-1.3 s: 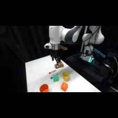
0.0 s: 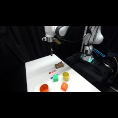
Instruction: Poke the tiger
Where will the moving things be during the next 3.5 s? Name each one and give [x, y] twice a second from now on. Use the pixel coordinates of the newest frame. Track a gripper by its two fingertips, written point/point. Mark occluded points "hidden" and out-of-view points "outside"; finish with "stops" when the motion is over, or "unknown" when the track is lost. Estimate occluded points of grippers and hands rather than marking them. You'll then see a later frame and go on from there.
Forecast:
black robot gripper: [51, 56]/[52, 56] [54, 56]/[54, 56] [57, 59]/[58, 60] [59, 62]/[59, 63] [60, 65]/[61, 65] [58, 61]/[59, 61] [56, 57]/[56, 57] [54, 53]/[55, 54]

